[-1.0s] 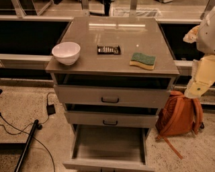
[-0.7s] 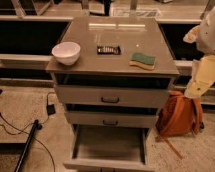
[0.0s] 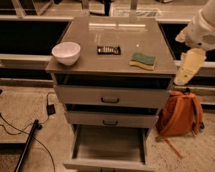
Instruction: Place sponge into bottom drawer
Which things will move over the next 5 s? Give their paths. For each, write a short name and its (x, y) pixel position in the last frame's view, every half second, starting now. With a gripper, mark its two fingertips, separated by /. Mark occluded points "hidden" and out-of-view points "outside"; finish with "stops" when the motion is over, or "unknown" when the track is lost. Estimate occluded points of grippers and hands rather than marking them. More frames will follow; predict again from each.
green and yellow sponge: (143, 61) (143, 61) (143, 61) (141, 60) (137, 58) (143, 56) (150, 55) (157, 61) (167, 85) (162, 91) (150, 103)
robot gripper: (178, 83)/(177, 39) (170, 72)/(170, 38) (160, 67)/(163, 40) (149, 66)/(152, 47) (141, 63)/(142, 52) (148, 63)/(149, 50) (155, 63)/(156, 47) (163, 71)/(164, 53) (172, 95)/(174, 76) (166, 101)/(168, 83) (152, 113)/(155, 96)

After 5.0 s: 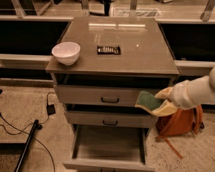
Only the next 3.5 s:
green and yellow sponge: (150, 103) (140, 124) (139, 129) (135, 134) (130, 142) (126, 145) (122, 148) (120, 147)
robot gripper: (152, 113)/(155, 96) (142, 133)/(144, 118) (141, 138)/(144, 123) (138, 142)/(140, 128) (131, 147)/(134, 135) (127, 152)/(130, 140) (123, 155)/(126, 143) (121, 155)/(125, 141)

